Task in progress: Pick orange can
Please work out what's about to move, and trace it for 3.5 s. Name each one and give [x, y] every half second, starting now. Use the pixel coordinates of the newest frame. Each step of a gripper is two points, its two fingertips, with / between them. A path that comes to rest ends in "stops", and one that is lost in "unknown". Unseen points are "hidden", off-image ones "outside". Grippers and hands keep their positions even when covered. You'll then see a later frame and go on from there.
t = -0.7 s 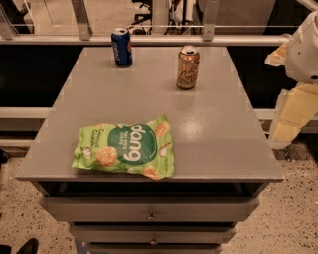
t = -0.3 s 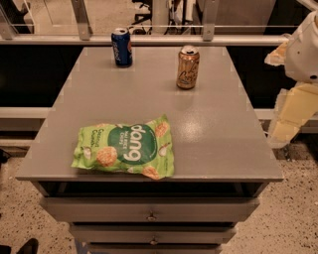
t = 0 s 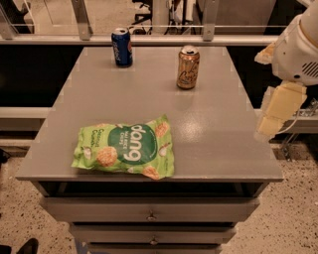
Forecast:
orange can: [188, 67] [188, 67] [188, 67] [188, 67] [188, 67] [187, 68] [190, 63] [194, 57]
robot gripper: [261, 138]/[256, 59] [215, 106]/[226, 47] [192, 90]/[209, 44] [180, 83]/[197, 46] [167, 75]/[185, 48] [167, 71]/[180, 53] [173, 61]/[182, 49] [176, 53]/[185, 42]

